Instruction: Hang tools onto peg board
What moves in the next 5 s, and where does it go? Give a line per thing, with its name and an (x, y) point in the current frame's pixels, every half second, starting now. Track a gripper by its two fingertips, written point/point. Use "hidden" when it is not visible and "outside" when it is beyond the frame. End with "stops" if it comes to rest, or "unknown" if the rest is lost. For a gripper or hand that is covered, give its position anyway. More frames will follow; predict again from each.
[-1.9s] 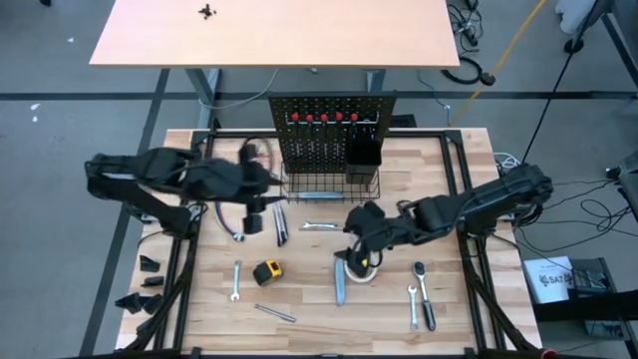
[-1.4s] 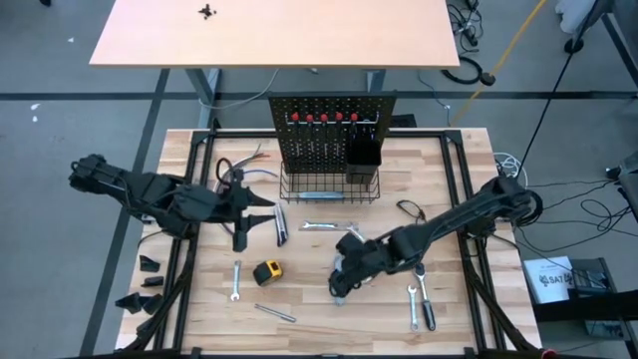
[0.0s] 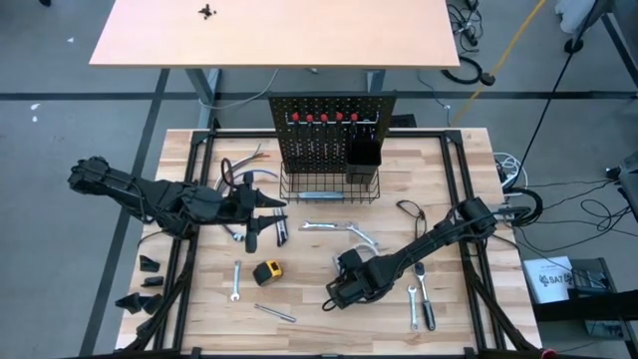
gray utility knife: (339, 279) (337, 280) (330, 265) (318, 240) (306, 215) (297, 199) (290, 189) (281, 182) (254, 168) hidden hidden
robot's left gripper: (287, 205)/(288, 216) (288, 204)/(289, 216) (281, 202)/(281, 213) (272, 180)/(274, 184) (278, 179)/(281, 182) (287, 180)/(291, 184) (289, 179)/(291, 182) (284, 174)/(286, 177) (252, 157)/(254, 160) (270, 166)/(273, 170) (307, 178)/(308, 183)
robot's right gripper: (345, 279)/(356, 273) (348, 279)/(354, 273) (323, 277)/(329, 270) (314, 231)/(320, 223) (303, 212)/(309, 204) (295, 200)/(301, 192) (291, 194)/(297, 186) (288, 203)/(298, 188) (345, 210)/(356, 190) (364, 234)/(373, 215) (356, 247)/(364, 232)

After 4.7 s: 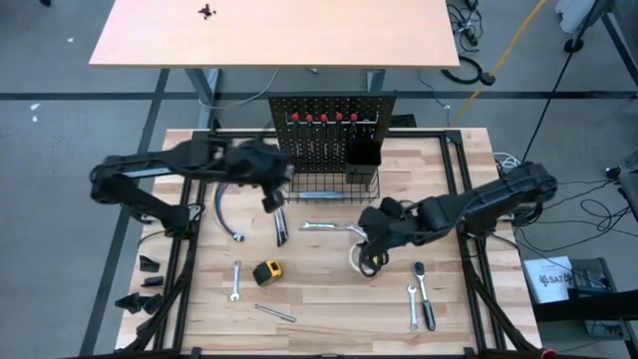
robot's left gripper: (287, 175)/(289, 179) (313, 179)/(313, 184) (316, 180)/(316, 184) (316, 179)/(316, 186) (317, 177)/(317, 189) (316, 177)/(318, 192) (280, 181)/(285, 197) (261, 225)/(264, 238) (261, 251)/(264, 265) (266, 252)/(268, 265) (271, 247)/(273, 261)
robot's right gripper: (358, 244)/(365, 227) (351, 251)/(358, 236) (347, 250)/(354, 236) (347, 250)/(354, 236) (347, 250)/(354, 236) (342, 252)/(347, 236) (332, 250)/(335, 231) (326, 262)/(327, 243) (343, 259)/(348, 242) (353, 249)/(361, 235) (382, 278)/(395, 268)

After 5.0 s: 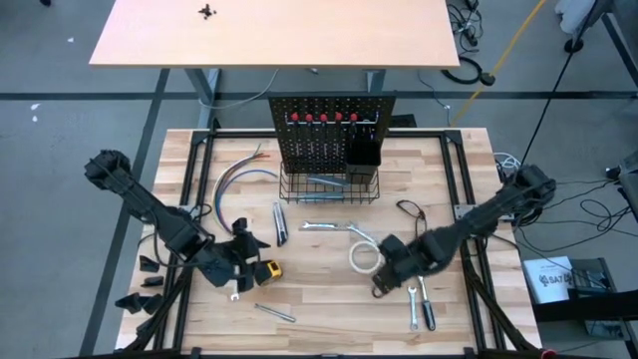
black-handled ratchet: (425, 296) (425, 296) (425, 296) (426, 295) (417, 290) (379, 258) (327, 226) (301, 185) (302, 177) stops
robot's left gripper: (271, 247)/(273, 261) (295, 231)/(295, 245) (298, 226)/(298, 240) (298, 226)/(298, 240) (299, 224)/(299, 238) (278, 206)/(278, 220) (259, 196)/(259, 209) (259, 178)/(261, 191) (280, 173)/(283, 188) (294, 176)/(297, 192) (304, 170)/(308, 187)
robot's right gripper: (382, 278)/(395, 268) (411, 291)/(427, 282) (417, 286)/(429, 279) (419, 281)/(424, 279) (407, 279)/(408, 278) (371, 248)/(372, 246) (315, 223)/(316, 220) (297, 184)/(297, 181) (299, 176)/(299, 172) stops

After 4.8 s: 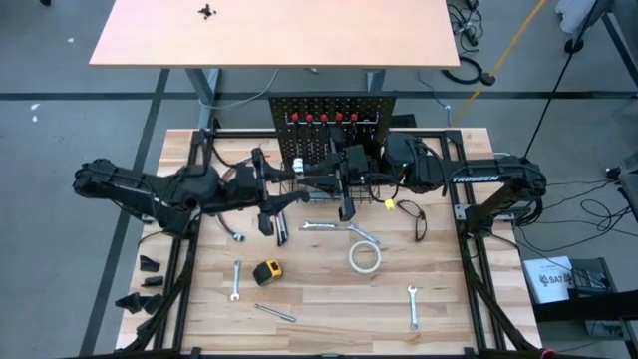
black-handled ratchet: (302, 179) (302, 179) (301, 177) (302, 178) (286, 156) (313, 154) (343, 156) (372, 159) stops
robot's left gripper: (303, 175)/(305, 192) (305, 170)/(307, 184) (306, 178)/(307, 181) (306, 178)/(306, 181) (288, 155)/(289, 157) (316, 155)/(318, 157) (355, 153)/(357, 155) (375, 148)/(376, 150) stops
robot's right gripper: (298, 177)/(297, 173) (298, 177)/(297, 174) (297, 176)/(296, 172) (296, 183)/(295, 169) (324, 170)/(326, 153) (377, 159)/(383, 147) (392, 168)/(397, 158) (392, 171)/(397, 161) (391, 168)/(395, 157) (385, 163)/(391, 151) (384, 151)/(391, 139)

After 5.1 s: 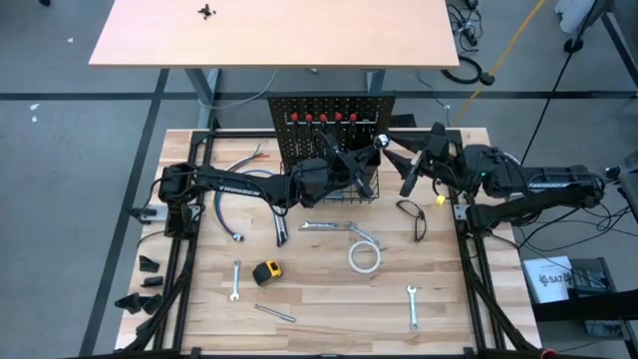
robot's left gripper: (372, 147)/(374, 149) (369, 144)/(371, 146) (370, 144)/(371, 146) (369, 142)/(376, 152) (363, 152)/(370, 163) (316, 163)/(321, 176) (279, 177)/(282, 188) (280, 182)/(282, 193) (272, 182)/(273, 193) (267, 195)/(265, 206) (272, 224)/(270, 235)
robot's right gripper: (383, 149)/(390, 138) (370, 146)/(379, 136) (374, 139)/(379, 135) (376, 139)/(379, 135) (380, 137)/(384, 134) (378, 144)/(381, 141) (371, 151)/(374, 148) (367, 156)/(374, 150) (366, 159)/(379, 148) (369, 158)/(378, 142) (344, 236)/(345, 216)

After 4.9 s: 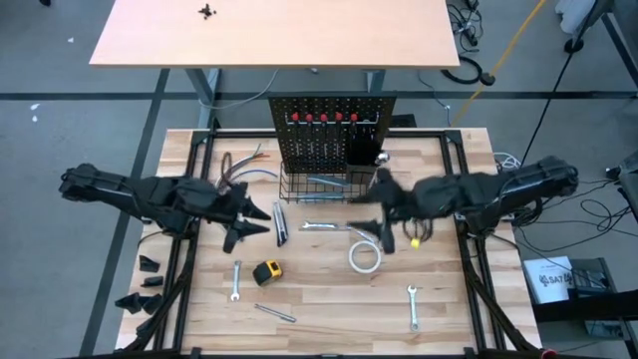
silver combination wrench: (413, 308) (413, 308) hidden hidden hidden hidden hidden (392, 293) (370, 276) (346, 256) (337, 250)
robot's left gripper: (271, 219)/(270, 230) (276, 230)/(272, 242) (293, 244)/(288, 256) (311, 249)/(306, 260) (312, 247)/(307, 259) (312, 247)/(307, 259) (311, 246)/(306, 257) (310, 241)/(304, 252) (312, 230)/(311, 239) (317, 224)/(321, 228) (319, 225)/(324, 228)
robot's right gripper: (347, 223)/(347, 202) (356, 278)/(362, 263) (393, 319)/(404, 314) (404, 319)/(415, 316) (409, 316)/(419, 313) (409, 317)/(416, 315) (413, 315)/(414, 315) (394, 300)/(395, 300) (366, 277)/(368, 276) (344, 255)/(345, 254) (334, 248)/(335, 247)

